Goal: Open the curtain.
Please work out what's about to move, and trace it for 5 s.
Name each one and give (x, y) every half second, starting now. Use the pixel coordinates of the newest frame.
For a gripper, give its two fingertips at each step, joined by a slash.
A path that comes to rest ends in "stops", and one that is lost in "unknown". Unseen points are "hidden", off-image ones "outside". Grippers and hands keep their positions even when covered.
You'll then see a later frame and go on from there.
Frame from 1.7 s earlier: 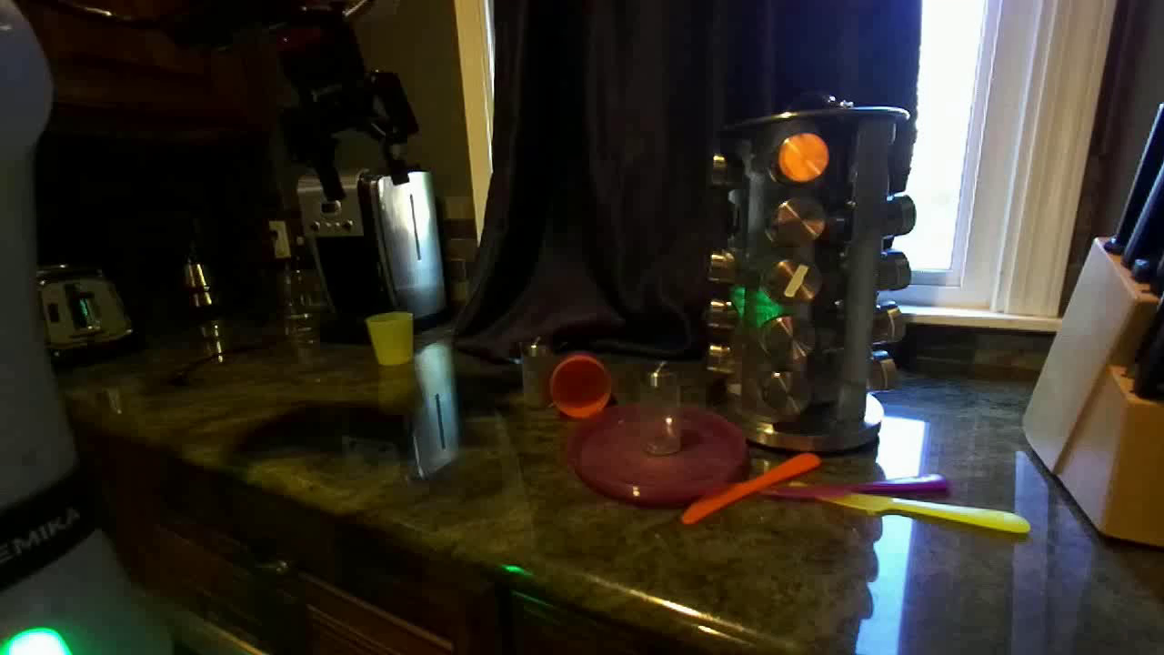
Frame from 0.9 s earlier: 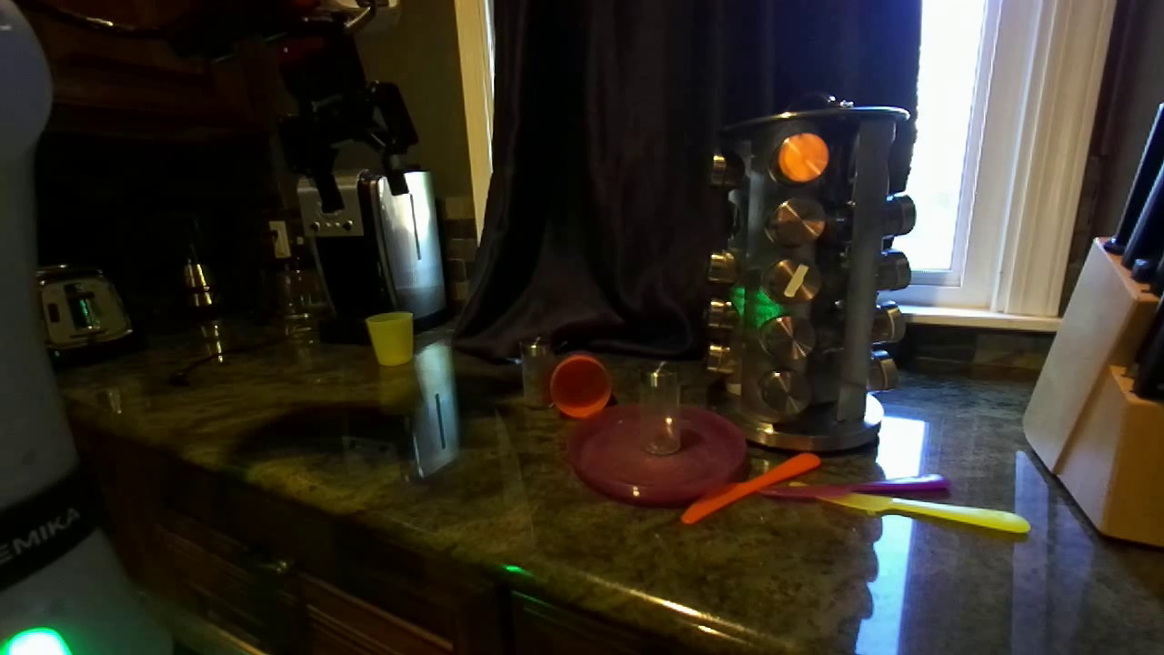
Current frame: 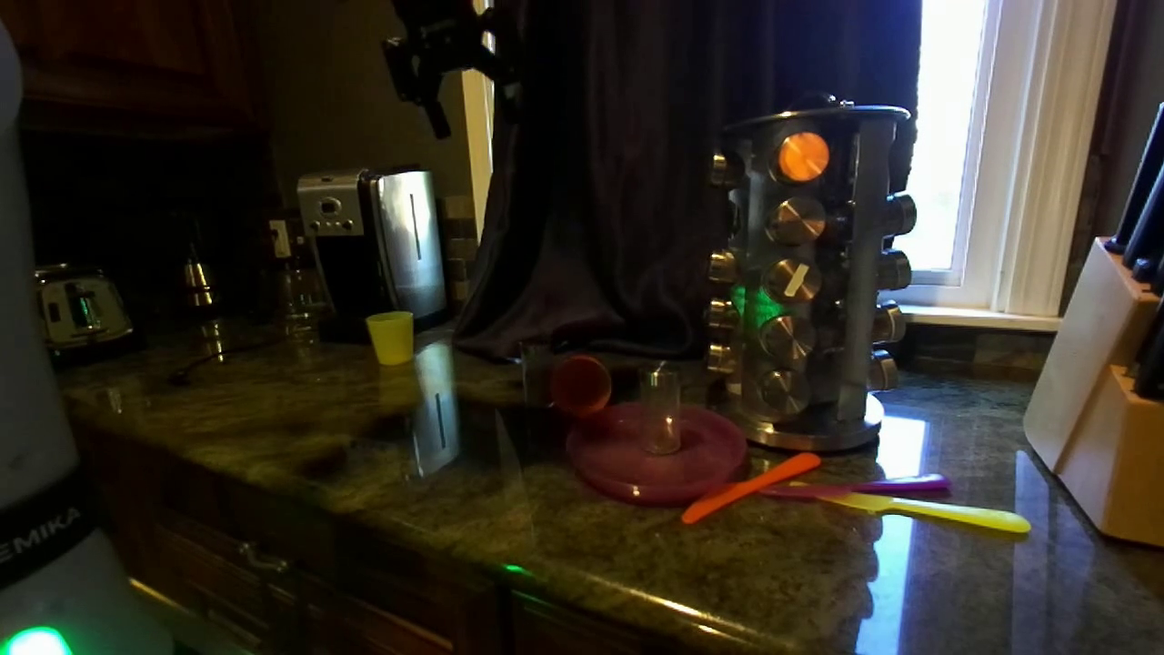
gripper: (512, 125)/(448, 139) (630, 34)/(555, 57) outside/(641, 0) outside outside outside outside outside outside outside outside

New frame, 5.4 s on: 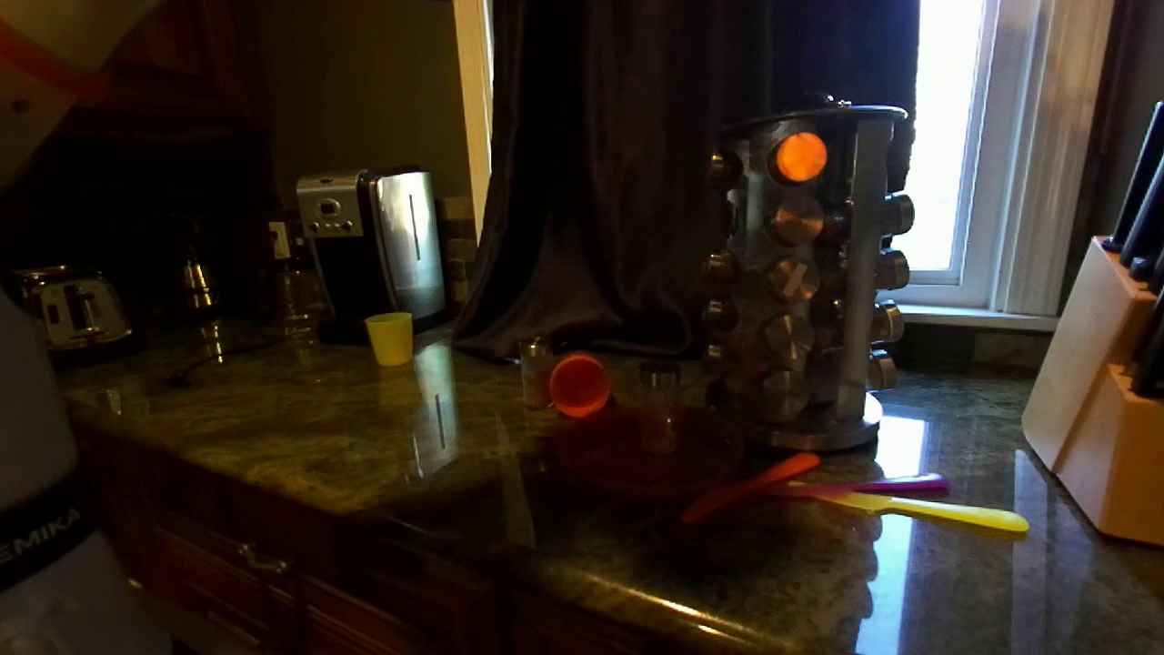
dark purple curtain: (695, 178) (695, 178) (695, 178) (695, 178) (695, 178) (695, 178) (683, 180) (670, 181) (655, 182) (633, 185) (612, 187)

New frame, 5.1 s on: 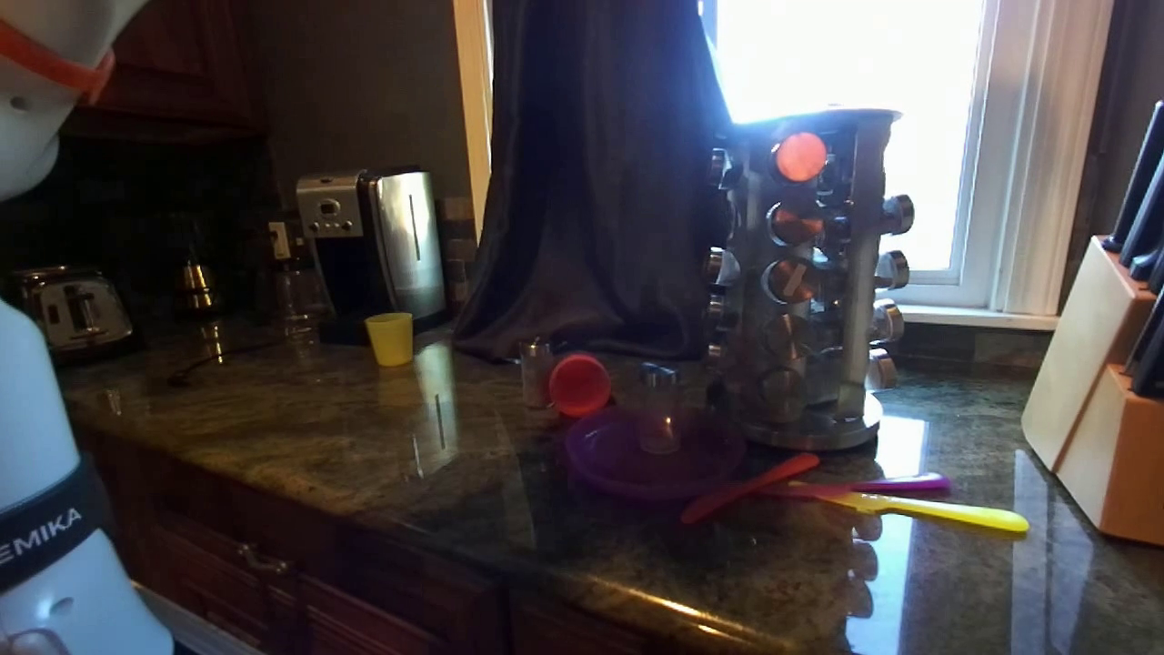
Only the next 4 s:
dark purple curtain: (606, 187) (604, 187) (592, 192) (573, 196) (550, 193) (529, 190) (519, 192) (528, 194) (537, 196)
stack of orange and purple plastic cups: (580, 384) (580, 384) (580, 384) (580, 384) (587, 383) (593, 378) (599, 375) (606, 372) (616, 366)
gripper: outside outside outside outside outside outside (412, 34)/(403, 20) (459, 85)/(431, 44) (526, 65)/(481, 24)

